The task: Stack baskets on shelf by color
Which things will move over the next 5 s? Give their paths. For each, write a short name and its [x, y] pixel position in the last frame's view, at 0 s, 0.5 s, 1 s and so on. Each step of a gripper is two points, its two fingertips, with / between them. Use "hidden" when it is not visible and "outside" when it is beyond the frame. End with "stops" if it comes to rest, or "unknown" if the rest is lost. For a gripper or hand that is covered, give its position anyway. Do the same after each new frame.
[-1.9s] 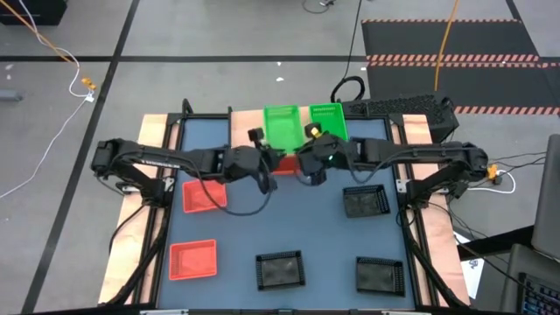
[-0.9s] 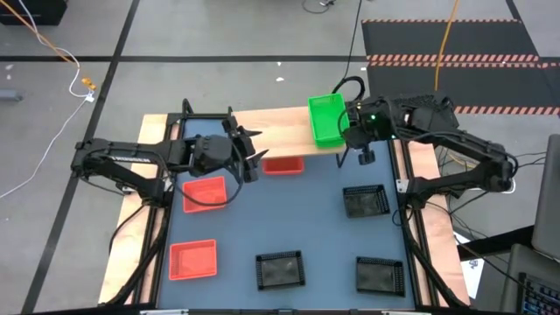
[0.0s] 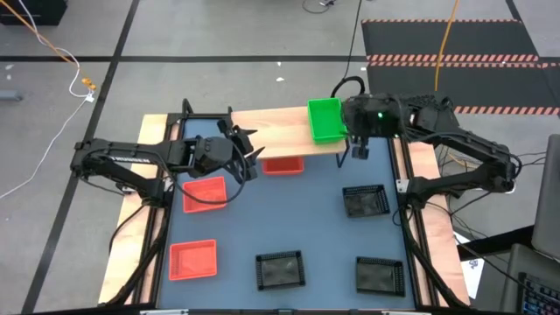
red plastic basket: [283, 161] [283, 161] [283, 161] [283, 161] [283, 162] [282, 169] [281, 180] [281, 182] [283, 185] [278, 181] [269, 172]
robot's left gripper: [256, 132]/[263, 147] [257, 142]/[262, 152] [252, 140]/[255, 149] [250, 142]/[254, 150] [247, 136]/[251, 144] [249, 133]/[252, 141] [251, 134]/[254, 142] [253, 133]/[257, 141] [248, 132]/[252, 140] [247, 133]/[252, 141] [244, 128]/[249, 135]
robot's right gripper: [339, 133]/[341, 123] [324, 148]/[325, 142] [315, 155]/[315, 148] [303, 180]/[301, 174] [302, 171]/[299, 167] [292, 180]/[290, 177] [290, 202]/[289, 198] [295, 202]/[290, 193] [293, 200]/[292, 200] [289, 204]/[289, 204] [279, 191]/[279, 190]

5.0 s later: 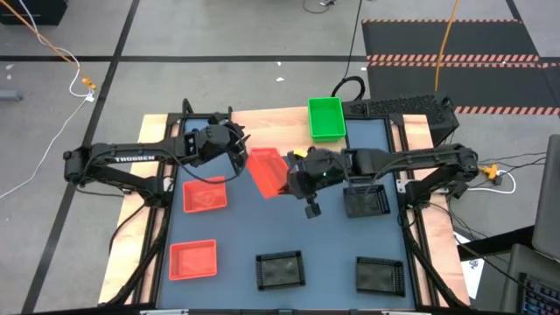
red plastic basket: [269, 172] [273, 113] [283, 123] [291, 119] [293, 122] [292, 126] stops
red plastic basket: [205, 194] [205, 194] [205, 194] [205, 194] [205, 194] [205, 194] [205, 194] [206, 194] [207, 194] [215, 195] [227, 197]
robot's left gripper: [244, 128]/[249, 135] [243, 128]/[248, 135] [238, 131]/[243, 138] [236, 128]/[240, 135] [232, 125]/[237, 132] [230, 126]/[235, 133] [217, 127]/[223, 135] [213, 132]/[219, 139] [211, 129]/[216, 136] stops
robot's right gripper: [279, 191]/[279, 190] [277, 140]/[277, 140] [283, 142]/[283, 142] [285, 136]/[285, 136] [285, 140]/[285, 137] [279, 147]/[279, 143] [258, 165]/[256, 161] [232, 187]/[227, 176] [230, 205]/[222, 198] [231, 204]/[227, 201] [236, 219]/[236, 219]

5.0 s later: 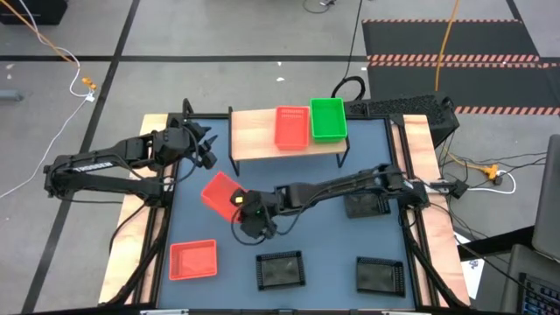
red plastic basket: [227, 197] [254, 138] [280, 94] [293, 106] [293, 116] [293, 122] stops
robot's left gripper: [211, 129]/[216, 136] [211, 128]/[217, 135] [212, 127]/[218, 134] [216, 126]/[223, 133] [218, 127]/[224, 134] [218, 126]/[224, 133] [210, 130]/[217, 136] [193, 136]/[200, 141] stops
robot's right gripper: [236, 219]/[236, 219] [250, 188]/[249, 188] [274, 113]/[274, 113] [283, 125]/[283, 125] [284, 133]/[284, 133] [284, 135]/[285, 130] [265, 168]/[263, 161] [226, 212]/[222, 207] [219, 241]/[214, 238] [219, 255]/[212, 253] [218, 259]/[211, 257]

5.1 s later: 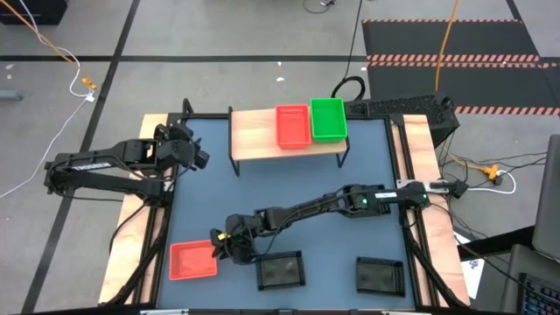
red plastic basket: [193, 260] [197, 258] [212, 232] [221, 180] [270, 103] [288, 105] [292, 117] [294, 123] stops
robot's left gripper: [193, 133]/[200, 138] [193, 133]/[200, 138] [191, 135]/[198, 140] [188, 133]/[195, 138] [188, 133]/[196, 138] [189, 134]/[197, 139] [193, 133]/[200, 138] [194, 134]/[202, 139] [195, 134]/[202, 139] [198, 131]/[205, 136] [217, 139]/[222, 145]
robot's right gripper: [218, 259]/[212, 257] [219, 257]/[214, 256] [230, 238]/[230, 238] [236, 200]/[236, 200] [274, 127]/[274, 127] [292, 130]/[292, 130] [295, 133]/[295, 133] [296, 143]/[296, 143] [297, 135]/[297, 129] [293, 184]/[290, 175] [304, 241]/[298, 235]

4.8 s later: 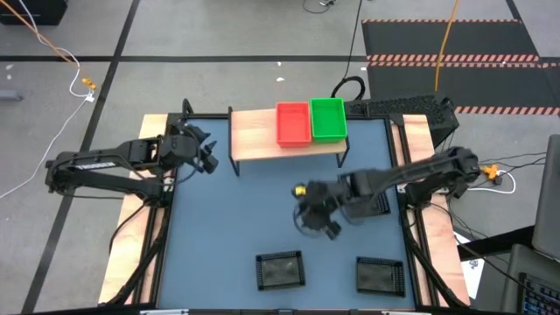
black plastic basket: [280, 270] [280, 270] [277, 270] [269, 257] [246, 207] [241, 132] [246, 125] [252, 124] stops
robot's left gripper: [209, 134]/[216, 141] [231, 144]/[236, 151] [233, 148]/[237, 156] [232, 155]/[236, 163] [219, 143]/[225, 150] [205, 139]/[211, 145] [204, 137]/[210, 143] [204, 138]/[211, 144] [205, 138]/[211, 145] [207, 143]/[213, 150] [209, 147]/[215, 154]
robot's right gripper: [300, 224]/[294, 217] [305, 258]/[298, 253] [297, 261]/[292, 258] [290, 262]/[290, 261] [266, 223]/[266, 223] [255, 153]/[255, 153] [256, 144]/[256, 144] [260, 144]/[260, 143] [260, 143]/[261, 139] [269, 154]/[270, 144] [318, 199]/[321, 191]

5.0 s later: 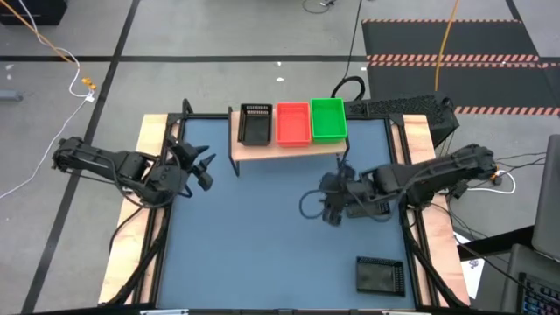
black plastic basket: [366, 201] [366, 200] [366, 199] [364, 199] [321, 214] [278, 238] [269, 174] [260, 110] [258, 120] stops
robot's left gripper: [209, 147]/[215, 154] [235, 148]/[241, 156] [243, 143]/[248, 150] [247, 149]/[252, 156] [247, 149]/[252, 156] [224, 136]/[230, 143] [208, 133]/[215, 139] stops
robot's right gripper: [318, 199]/[321, 191] [339, 199]/[345, 195] [345, 201]/[349, 199] [344, 210]/[344, 210] [310, 223]/[310, 223] [287, 257]/[287, 257] [251, 156]/[251, 156] [252, 134]/[252, 134] [251, 137]/[251, 135] [251, 131]/[253, 124] [264, 154]/[265, 148]

